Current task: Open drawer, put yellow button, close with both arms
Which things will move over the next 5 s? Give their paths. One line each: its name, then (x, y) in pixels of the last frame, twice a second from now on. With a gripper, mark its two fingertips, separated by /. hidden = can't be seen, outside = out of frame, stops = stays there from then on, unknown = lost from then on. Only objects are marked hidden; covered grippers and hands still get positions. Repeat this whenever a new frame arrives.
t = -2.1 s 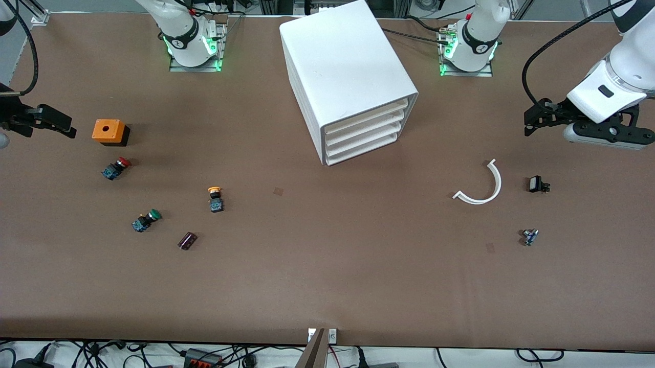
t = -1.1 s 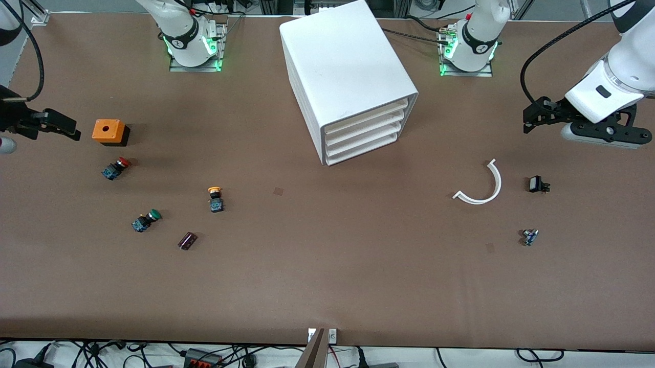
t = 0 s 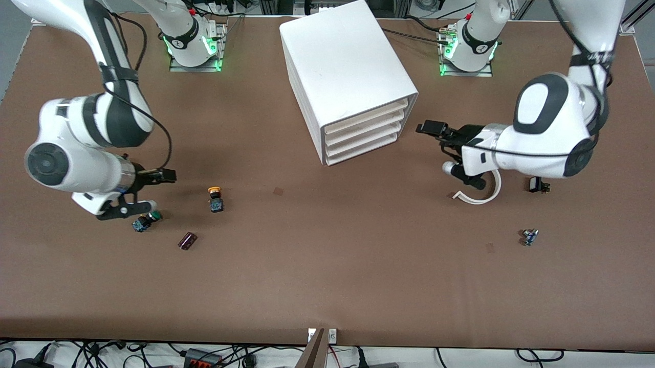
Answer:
yellow push button: (216, 199) (216, 199) (216, 199) (216, 199) (215, 200) (204, 210) (201, 215) (260, 191) (318, 167) (365, 147) (372, 143)
white drawer: (359, 91) (359, 91) (359, 91) (359, 91) (359, 92) (366, 110) (377, 136) stops
robot's left gripper: (417, 129)/(438, 142) (396, 131)/(405, 146) (390, 120)/(395, 135) (380, 111)/(382, 124) (377, 112)/(378, 115) (387, 134)/(387, 137) (398, 157)/(398, 161) (409, 155)/(413, 170) (433, 152)/(447, 167) (466, 161)/(493, 171) (479, 168)/(512, 176)
robot's right gripper: (141, 186)/(172, 180) (180, 199)/(208, 192) (200, 203)/(226, 196) (204, 204)/(229, 197) (208, 204)/(220, 201) (194, 214)/(207, 211) (196, 226)/(211, 221) (267, 202)/(283, 195) (334, 168)/(350, 161) (358, 151)/(373, 145) (364, 146)/(378, 141)

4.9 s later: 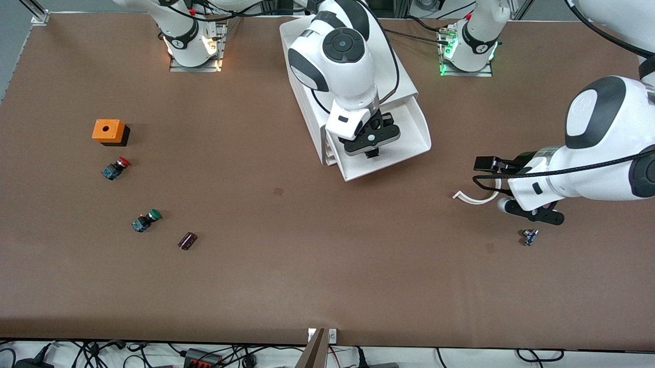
yellow push button: (372, 144) (374, 141) (372, 140) (372, 140) (372, 140) (372, 140) (371, 138) (365, 126) (359, 112) hidden hidden
white drawer: (377, 136) (377, 136) (377, 136) (377, 136) (377, 136) (377, 136) (375, 134) (369, 122) (364, 107) (360, 96) (359, 91)
robot's left gripper: (476, 166)/(509, 175) (480, 174)/(514, 182) (477, 176)/(511, 180) (459, 183)/(493, 178) (418, 188)/(449, 180) (390, 177)/(420, 170) (383, 170)/(413, 164) (375, 156)/(404, 151) (367, 142)/(396, 138) (359, 130)/(389, 126) (359, 130)/(389, 125)
robot's right gripper: (363, 148)/(377, 143) (363, 144)/(380, 138) (342, 146)/(374, 137) (254, 177)/(292, 173) (150, 207)/(188, 207) (109, 199)/(146, 203) (53, 184)/(91, 189) (1, 164)/(44, 169) (8, 158)/(52, 162) (23, 146)/(64, 150) (29, 145)/(69, 148)

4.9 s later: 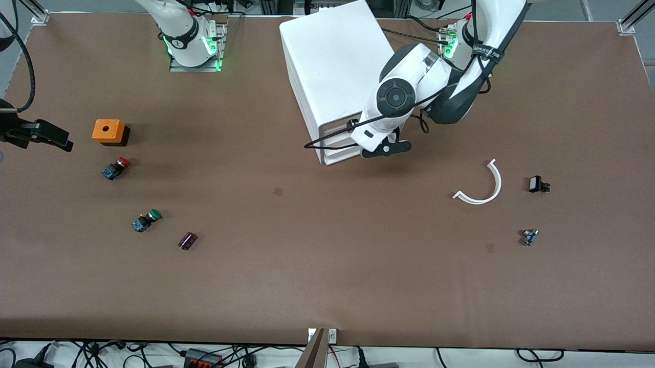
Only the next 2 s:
robot's left gripper: (357, 129)/(387, 124) (399, 151)/(433, 147) (461, 149)/(500, 152) (521, 154)/(562, 163) (532, 137)/(573, 144)

